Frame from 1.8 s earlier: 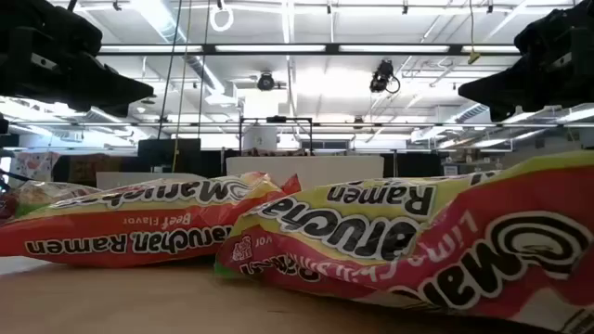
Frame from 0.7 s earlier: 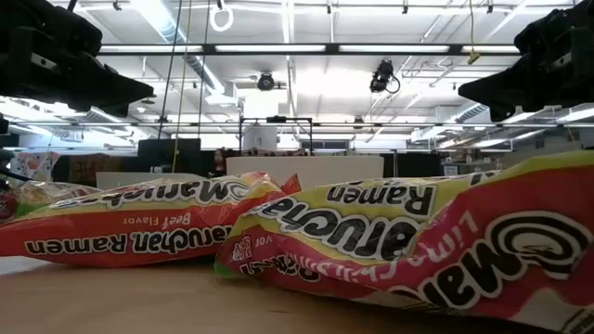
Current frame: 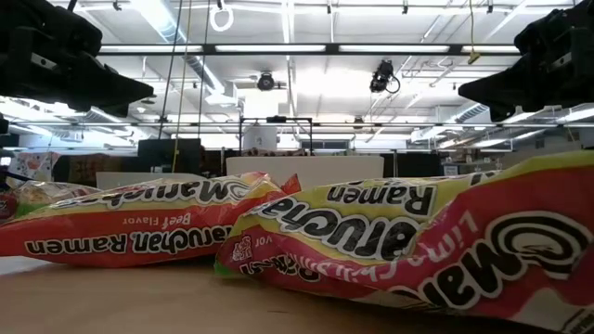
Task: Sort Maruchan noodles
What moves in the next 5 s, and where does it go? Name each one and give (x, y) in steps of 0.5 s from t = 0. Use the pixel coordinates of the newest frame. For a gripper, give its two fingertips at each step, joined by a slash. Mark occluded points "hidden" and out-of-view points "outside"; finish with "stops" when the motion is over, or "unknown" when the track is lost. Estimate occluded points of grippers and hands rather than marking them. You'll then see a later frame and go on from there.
robot's left gripper: (153, 94)/(151, 93) (153, 94)/(151, 93) (153, 94)/(151, 93) (153, 94)/(151, 93) (153, 94)/(151, 93) (153, 94)/(151, 93) (161, 90)/(160, 89) (160, 80)/(159, 78) (159, 43)/(158, 40) outside outside
robot's right gripper: (458, 94)/(456, 96) (458, 94)/(456, 96) (458, 45)/(457, 48) (459, 64)/(459, 65) (535, 164)/(534, 164) (562, 204)/(561, 203) outside (553, 96)/(553, 96) outside (506, 207)/(507, 207) (496, 178)/(503, 181)

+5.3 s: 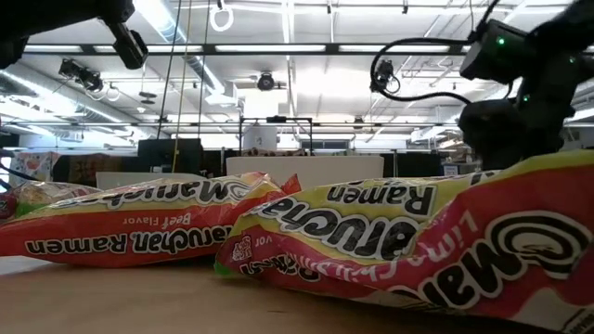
white plastic bin: (304, 186) (304, 186) (304, 186) (303, 185) (301, 185) (312, 185) (330, 186) (348, 187) (370, 187) (375, 188) (367, 189)
red and yellow ramen packet: hidden hidden (461, 174) (418, 154) (375, 133) (365, 130) (377, 137) (390, 144) (403, 154) (393, 164) (367, 173)
robot's left gripper: outside (191, 22)/(189, 9) (205, 56)/(206, 45) (207, 124)/(210, 114) (166, 196)/(164, 194) (210, 176)/(206, 180) (237, 180)/(234, 183) (274, 186)/(272, 188) (236, 159)/(235, 162) (226, 88)/(228, 86) (218, 73)/(219, 71)
robot's right gripper: (482, 201)/(510, 220) (465, 207)/(478, 224) (452, 166)/(452, 166) (395, 66)/(395, 66) (354, 110)/(354, 110) (385, 123)/(385, 123) (385, 132)/(385, 132) (388, 137)/(388, 137) (396, 152)/(399, 152) (383, 164)/(386, 164) (365, 162)/(366, 162)

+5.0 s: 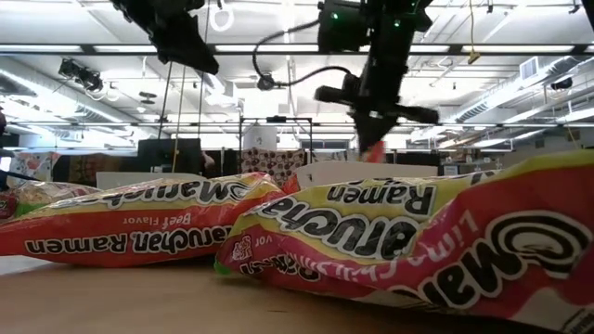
white plastic bin: (367, 189) (370, 188) (349, 187) (344, 185) (359, 178) (356, 183) stops
red and yellow ramen packet: (367, 173) (352, 165) (327, 153) (304, 162) (294, 164) stops
robot's left gripper: (218, 73)/(219, 71) (225, 96)/(227, 93) (225, 164)/(227, 159) (265, 203)/(269, 200) (265, 195)/(268, 192) (241, 156)/(243, 154) (234, 141)/(236, 137) (199, 166)/(201, 164) (221, 151)/(223, 147) (220, 143)/(221, 137) (214, 142)/(214, 137)
robot's right gripper: (365, 162)/(366, 162) (326, 148)/(327, 149) (314, 137)/(315, 138) (278, 157)/(279, 158) (272, 159)/(279, 164) (312, 112)/(332, 124) (410, 145)/(436, 139) (441, 200)/(466, 196) (417, 208)/(434, 207) (420, 163)/(442, 171) (481, 190)/(519, 195)

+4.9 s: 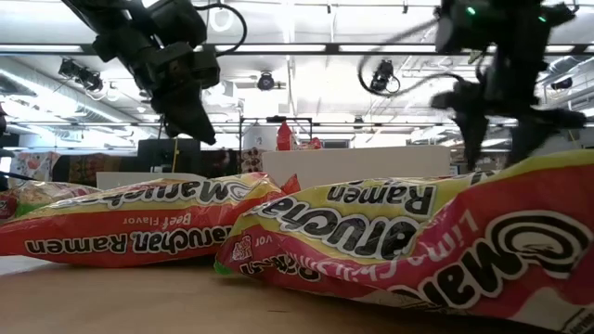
white plastic bin: (356, 183) (356, 183) (356, 183) (364, 183) (381, 184) (399, 185) (360, 185) (321, 185) (341, 185) (376, 186) (394, 186)
red and yellow ramen packet: (298, 164) (298, 164) (298, 164) (308, 164) (331, 164) (355, 163) (313, 163) (270, 163) (288, 164) (322, 165) (335, 165)
red and yellow ramen packet: hidden hidden hidden (427, 163) (421, 152) (416, 140) (394, 146) (372, 151) (392, 151) (422, 151) (439, 156)
robot's left gripper: (214, 143)/(214, 138) (166, 145)/(161, 137) (215, 135)/(214, 132) (225, 124)/(225, 119) (251, 174)/(251, 174) (310, 166)/(311, 165) (293, 169)/(292, 168) (198, 148)/(195, 147) (226, 199)/(225, 199) (295, 154)/(295, 152) (259, 128)/(258, 129)
robot's right gripper: (472, 174)/(508, 180) (458, 209)/(493, 222) (447, 207)/(451, 209) (422, 93)/(423, 93) (414, 100)/(414, 100) (420, 125)/(420, 125) (384, 134)/(384, 134) (372, 134)/(372, 134) (417, 128)/(417, 128) (433, 125)/(433, 125) (447, 138)/(448, 137)

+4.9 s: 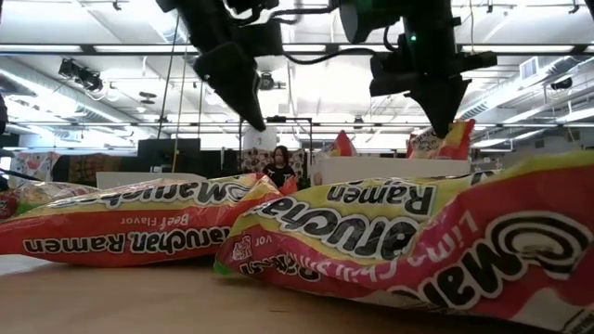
red and yellow ramen packet: (439, 153) (441, 168) (447, 177) (447, 177) (447, 177) (447, 177) (447, 177) (447, 177) (447, 177) (442, 177) (441, 177)
red and yellow ramen packet: hidden hidden hidden hidden hidden (272, 113) (347, 84) (391, 117) (380, 150) (371, 160) (370, 163)
robot's left gripper: (263, 129)/(261, 129) (253, 136)/(260, 135) (250, 175)/(250, 183) (244, 206)/(244, 216) (235, 207)/(235, 208) (257, 109)/(257, 109) (343, 49)/(344, 49) (386, 109)/(386, 109) (352, 150)/(353, 149) (337, 156)/(342, 152) (281, 101)/(292, 84)
robot's right gripper: (446, 137)/(446, 137) (437, 156)/(442, 153) (394, 93)/(418, 95) (397, 57)/(421, 65) (399, 53)/(420, 61) (477, 101)/(485, 99) (550, 173)/(537, 168) (516, 178)/(509, 174) (521, 178)/(518, 176) (526, 177)/(524, 176) (528, 173)/(530, 171)

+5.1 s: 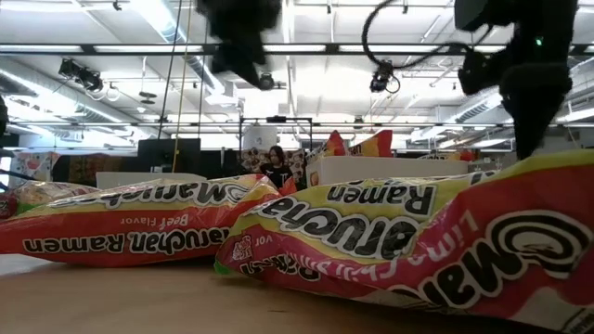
red beef ramen packet: (146, 221) (146, 221) (146, 221) (146, 221) (146, 221) (146, 221) (146, 221) (150, 222) (147, 220) (129, 215) (116, 213)
robot's left gripper: (253, 82)/(259, 64) (188, 16)/outside (164, 7)/outside (129, 15)/outside outside (111, 8)/outside (133, 10)/outside (106, 17)/outside (56, 4)/outside outside outside
robot's right gripper: (520, 160)/(522, 159) (441, 31)/(450, 50) outside/(377, 7) outside outside (118, 62)/(224, 139) (224, 166)/(289, 189) (243, 179)/(279, 182) (190, 153)/(274, 198) (194, 182)/(241, 196) (161, 157)/(211, 186)

